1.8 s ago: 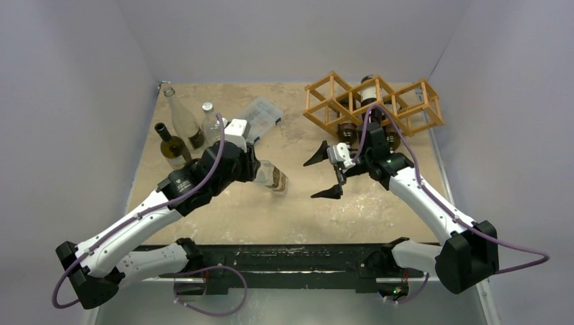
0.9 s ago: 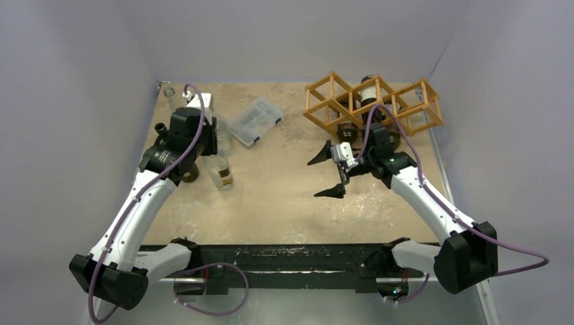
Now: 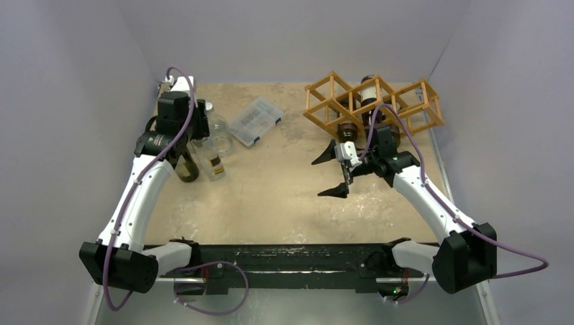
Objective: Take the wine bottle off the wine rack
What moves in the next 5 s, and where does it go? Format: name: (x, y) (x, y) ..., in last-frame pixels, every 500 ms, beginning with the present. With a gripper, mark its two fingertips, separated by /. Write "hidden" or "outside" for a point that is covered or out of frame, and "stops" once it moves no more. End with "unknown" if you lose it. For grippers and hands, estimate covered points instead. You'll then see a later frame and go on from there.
robot's left gripper: (191, 125)/(205, 124) (182, 120)/(211, 118) (210, 138)/(233, 140) (255, 162)/(273, 170) (271, 171)/(289, 177) (277, 170)/(294, 174) stops
robot's right gripper: (318, 194)/(312, 165) (322, 193)/(316, 163) (337, 181)/(339, 152) (360, 152)/(378, 133) (378, 143)/(401, 137) (382, 144)/(403, 144) (388, 143)/(410, 144) (385, 151)/(403, 153) (382, 152)/(398, 155) (382, 153)/(395, 156) (382, 153)/(393, 155)

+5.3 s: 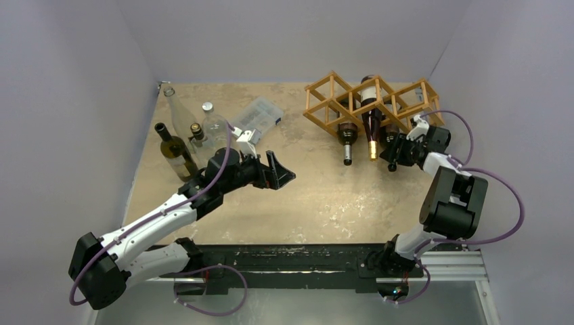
dark wine bottle with brown label: (388, 133) (389, 134) (390, 134) (390, 137) (392, 142) (394, 147) (396, 149) (398, 150) (399, 152) (399, 156) (397, 164)
robot's right gripper: (381, 155)/(391, 157) (382, 156)/(387, 157) (384, 155)/(390, 156) (384, 159)/(390, 161) (386, 165)/(391, 167) (387, 170)/(393, 172) (390, 172)/(396, 174) (394, 175)/(401, 177) (401, 178)/(408, 179) (405, 183)/(412, 182) (408, 190)/(415, 189)

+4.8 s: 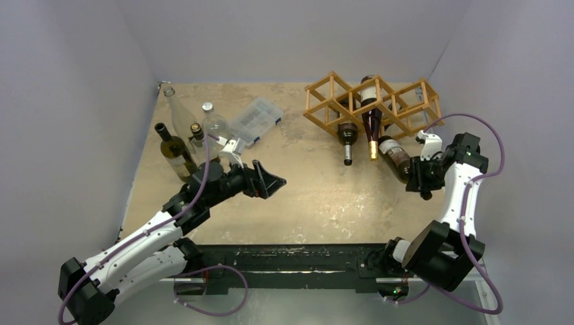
dark wine bottle with brown label: (398, 162) (396, 170) (393, 177) (387, 182) (367, 187) (346, 192) (325, 196) (314, 200) (313, 200) (313, 200) (307, 203)
robot's left gripper: (268, 176)/(285, 181) (275, 175)/(290, 184) (280, 175)/(293, 186) (289, 181)/(300, 196) (299, 177)/(307, 197) (306, 182)/(313, 205) (320, 184)/(322, 209) (327, 186)/(330, 208) (332, 191)/(334, 207) (332, 192)/(334, 207) (322, 192)/(328, 207)
robot's right gripper: (407, 188)/(414, 187) (409, 195)/(416, 193) (413, 201)/(419, 197) (416, 201)/(421, 195) (399, 197)/(400, 189) (381, 195)/(381, 187) (359, 190)/(356, 182) (350, 190)/(346, 182) (350, 190)/(347, 181) (350, 191)/(347, 182) (333, 196)/(330, 169)

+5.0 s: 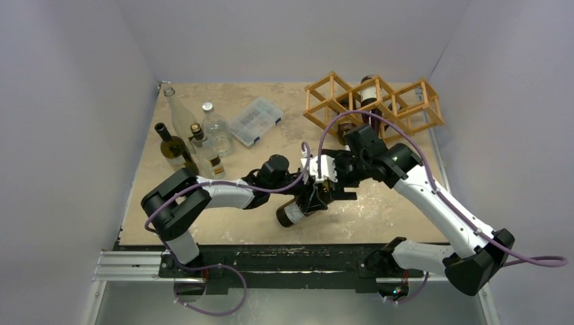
dark wine bottle with brown label: (307, 203) (304, 202) (304, 202) (305, 203) (306, 202) (308, 202) (314, 198) (318, 197) stops
robot's left gripper: (322, 192)/(327, 207) (315, 190)/(321, 205) (314, 189)/(322, 205) (316, 190)/(324, 207) (316, 187)/(325, 203) (318, 187)/(327, 203) (320, 179)/(332, 195) (317, 167)/(333, 181) (323, 163)/(338, 180) (335, 163)/(346, 175) (338, 164)/(346, 172)
robot's right gripper: (332, 195)/(329, 168) (336, 177)/(342, 149) (337, 168)/(344, 154) (336, 167)/(340, 159) (336, 167)/(338, 162) (336, 164)/(336, 161) (334, 159)/(335, 155) (336, 162)/(337, 158) stops

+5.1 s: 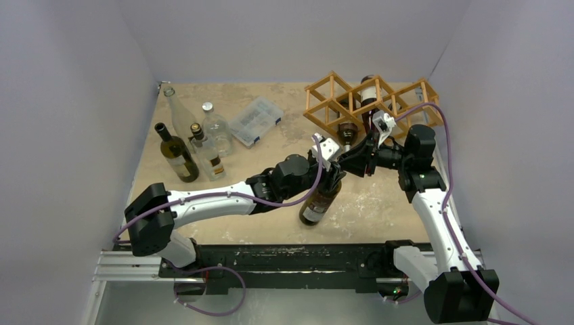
dark wine bottle with brown label: (321, 196) (321, 197) (308, 193) (286, 180) (266, 162) (261, 143) (267, 124) stops
robot's left gripper: (338, 165)/(345, 172) (339, 167)/(343, 171) (323, 165)/(328, 170) (289, 151)/(295, 154) (261, 132)/(267, 134) (258, 112)/(264, 113) (263, 94)/(269, 96) (265, 92)/(270, 94) (262, 94)/(270, 97) (253, 92)/(270, 98) (243, 98)/(265, 106)
robot's right gripper: (336, 164)/(338, 159) (335, 166)/(337, 159) (341, 183)/(339, 159) stops

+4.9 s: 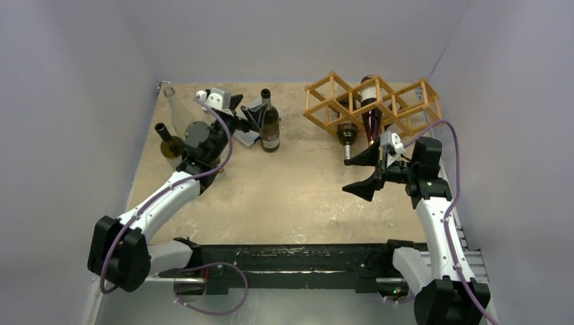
robot's left gripper: (244, 96)/(266, 104) (239, 121)/(261, 129) (233, 157)/(253, 164) (232, 178)/(252, 187) stops
robot's right gripper: (343, 187)/(346, 163) (344, 186)/(348, 162) (347, 178)/(356, 155) (356, 157)/(370, 137) (359, 148)/(377, 133) (340, 152)/(357, 136) (332, 153)/(351, 139) (330, 148)/(353, 139) (332, 144)/(356, 140) (331, 148)/(354, 144) (332, 150)/(354, 147)

